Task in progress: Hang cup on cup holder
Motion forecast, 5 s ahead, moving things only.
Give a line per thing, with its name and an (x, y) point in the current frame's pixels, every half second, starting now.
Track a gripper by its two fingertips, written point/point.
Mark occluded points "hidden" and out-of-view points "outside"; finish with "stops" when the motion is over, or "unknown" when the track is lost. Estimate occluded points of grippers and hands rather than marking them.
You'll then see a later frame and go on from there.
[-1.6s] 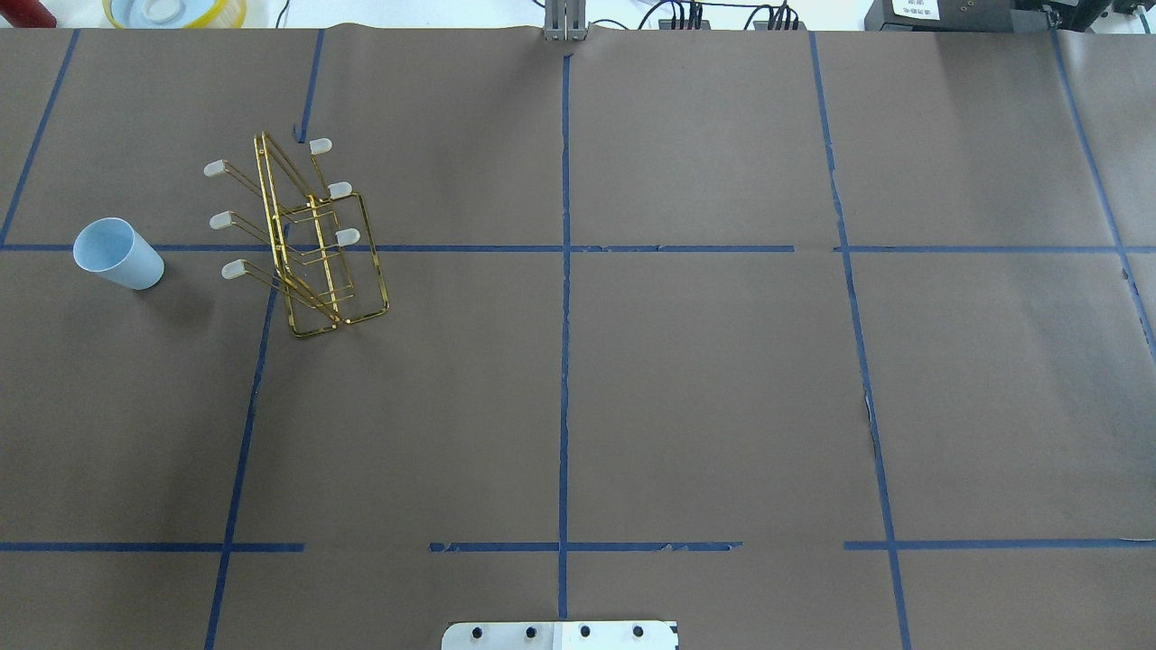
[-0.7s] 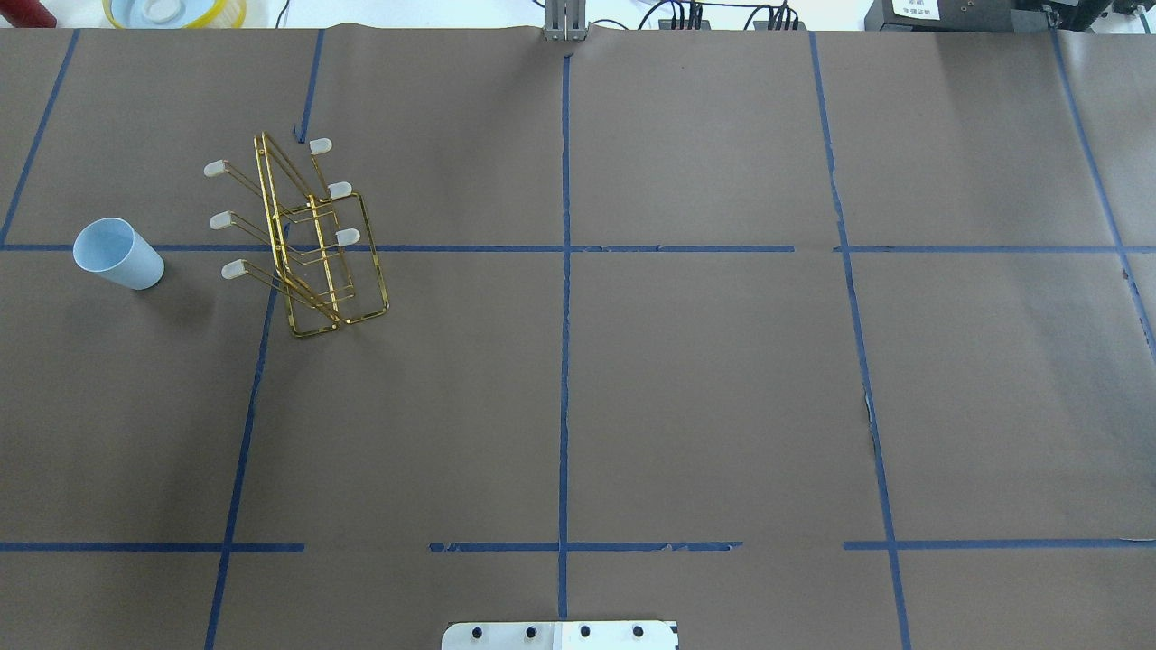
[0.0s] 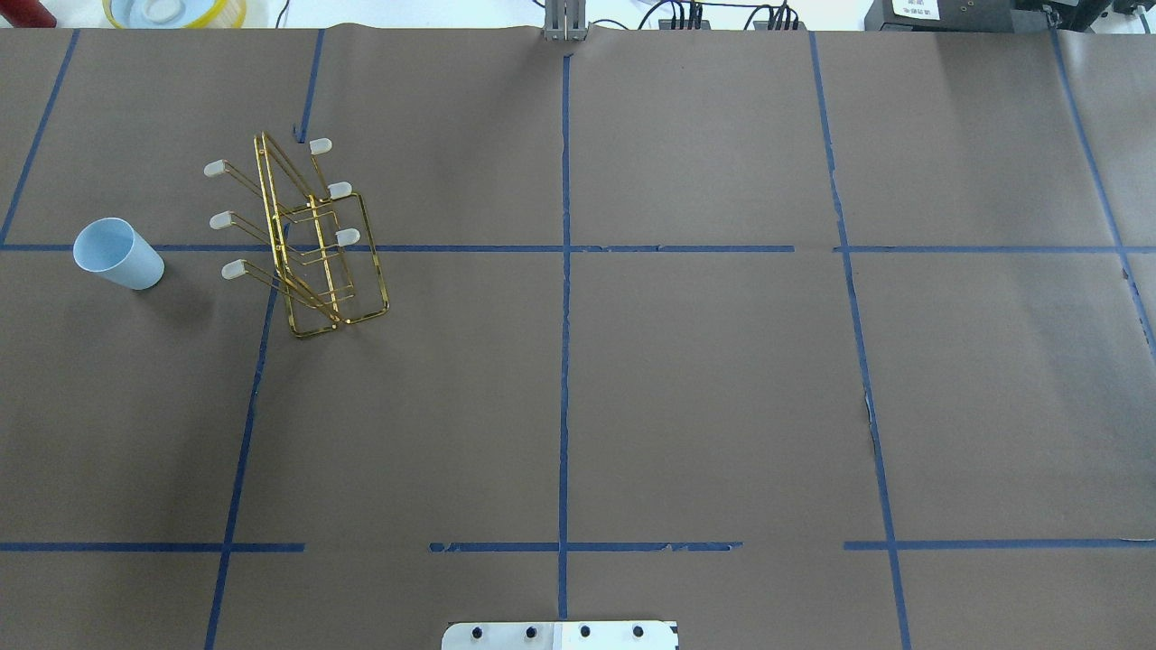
robot's left gripper: outside outside outside outside outside outside/(45, 156) outside/(71, 186) (23, 233)/(99, 226) (25, 250)/(100, 242) (51, 253)/(123, 244) (66, 256)/(137, 249)

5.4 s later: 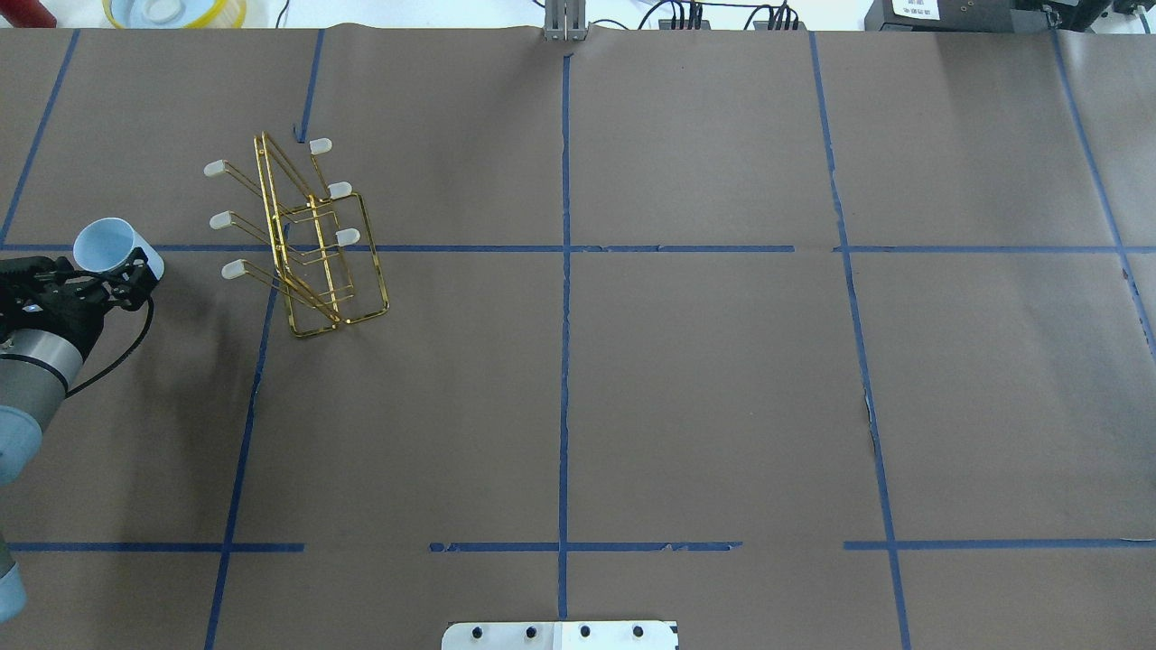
light blue cup: (117, 253) (117, 253) (117, 247) (116, 241) (116, 235) (118, 233) (123, 220) (107, 210) (80, 203) (58, 194) (32, 177)
robot's left gripper: (72, 260)/(142, 252) (88, 264)/(157, 257) (94, 270)/(162, 264) (91, 246)/(159, 238) (97, 229)/(163, 220) (113, 232)/(164, 225) (121, 217)/(170, 212) (100, 209)/(153, 208) (64, 200)/(125, 214) (33, 172)/(96, 209) outside/(46, 186)

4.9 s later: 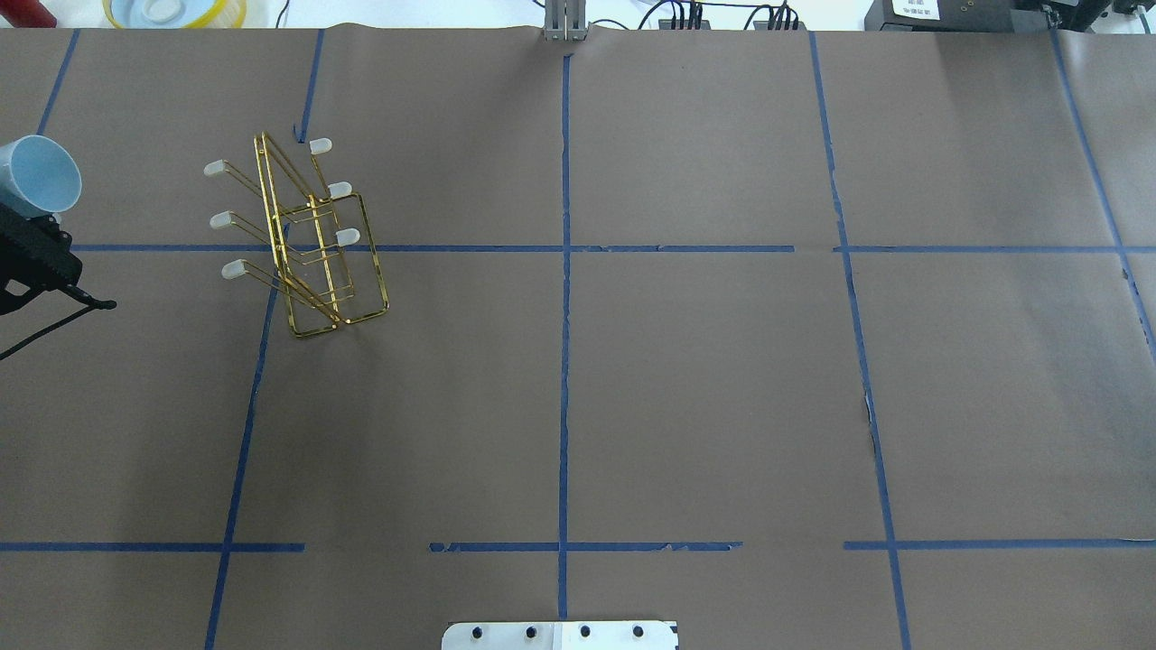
light blue cup: (32, 177) (24, 180) (35, 211) (71, 254) (119, 273) (143, 279) (164, 284) (177, 288) (175, 283) stops
robot's left gripper: outside/(51, 189) outside/(12, 172) (12, 159)/(11, 195) (73, 212)/(55, 237) (131, 232)/(111, 253) (159, 240)/(138, 260) (169, 242)/(148, 262) (186, 247)/(164, 266) (190, 248)/(169, 267) (176, 234)/(156, 255) (186, 235)/(167, 255)

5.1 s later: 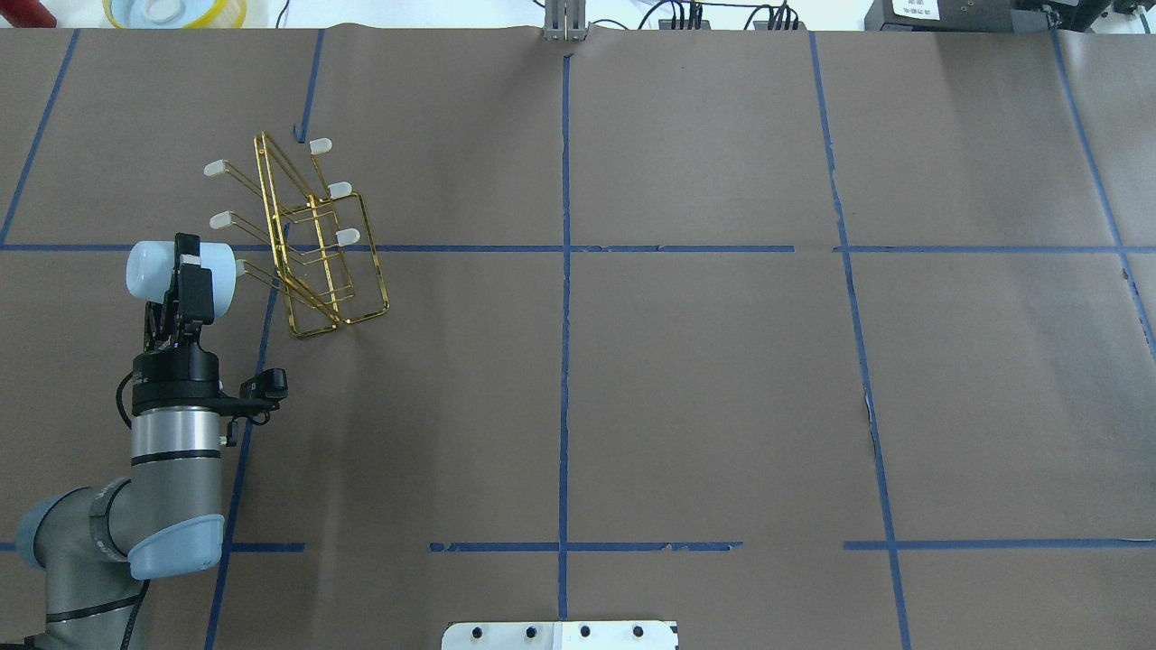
light blue cup: (182, 276) (193, 275) (204, 275) (216, 277) (229, 278) (247, 280) (249, 287) stops
robot's left gripper: (188, 236)/(169, 255) (198, 236)/(178, 256) (216, 236)/(190, 255) (229, 239)/(199, 256) (242, 242)/(209, 259) (249, 244)/(211, 263) (251, 246)/(205, 268) (228, 240)/(186, 264) (142, 226)/(111, 255) (60, 212)/(73, 249) (7, 176)/(77, 224)

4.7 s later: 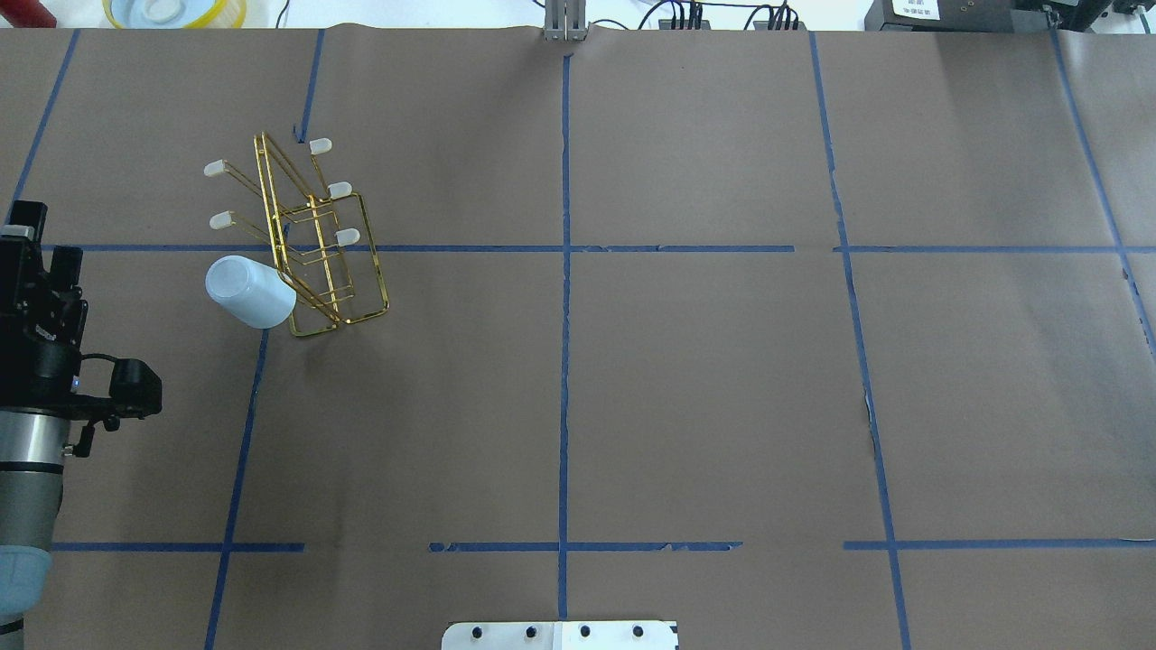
robot's left gripper: (34, 203)/(68, 243) (11, 174)/(95, 225) (69, 205)/(156, 260) (116, 239)/(180, 292) (95, 256)/(148, 304) (54, 235)/(111, 273) outside/(4, 215) outside outside outside outside

